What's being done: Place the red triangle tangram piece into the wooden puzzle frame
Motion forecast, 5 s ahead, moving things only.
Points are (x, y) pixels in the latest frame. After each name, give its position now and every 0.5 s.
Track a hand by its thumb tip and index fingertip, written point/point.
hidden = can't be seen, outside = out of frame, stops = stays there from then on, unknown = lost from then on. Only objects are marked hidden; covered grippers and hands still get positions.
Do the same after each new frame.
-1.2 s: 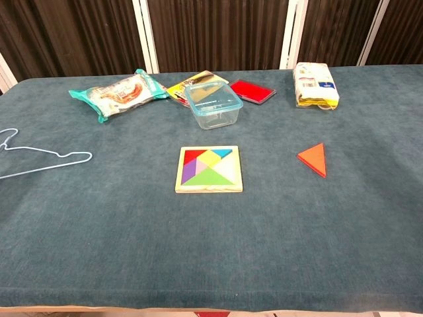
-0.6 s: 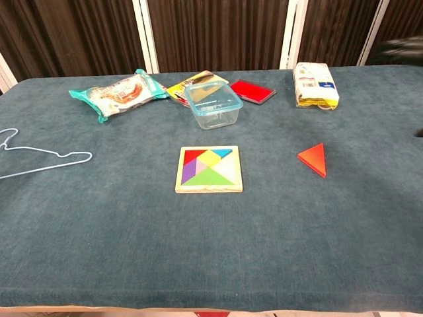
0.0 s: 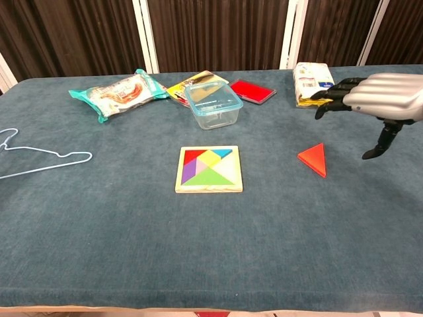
red triangle tangram piece: (315, 158) (315, 158) (315, 159) (312, 155) (280, 126) (222, 125) (213, 143) (215, 156) (217, 163) (220, 164) (223, 163)
five-fingered robot hand: (364, 157)/(317, 118) (339, 163)/(306, 136) (329, 166)/(303, 147) (324, 161)/(302, 145) (292, 133)/(270, 114) (233, 132)/(213, 114) (225, 148)/(204, 132) (227, 160)/(205, 144) (229, 166)/(207, 151) (232, 167)/(209, 151) (234, 166)/(212, 151)

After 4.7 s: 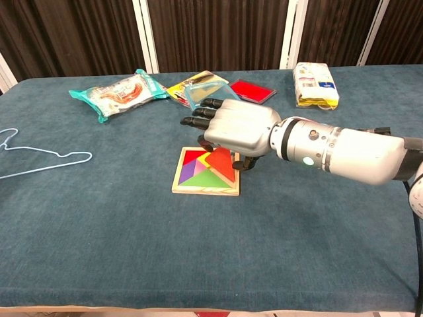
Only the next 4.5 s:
five-fingered robot hand: (234, 165)/(211, 150) (235, 166)/(212, 151) (236, 168)/(215, 154) (235, 166)/(215, 154) (235, 160)/(210, 146) (243, 146)/(231, 141) (237, 150)/(226, 146) (237, 154)/(227, 150) (237, 151)/(224, 146) (320, 127)/(292, 61)

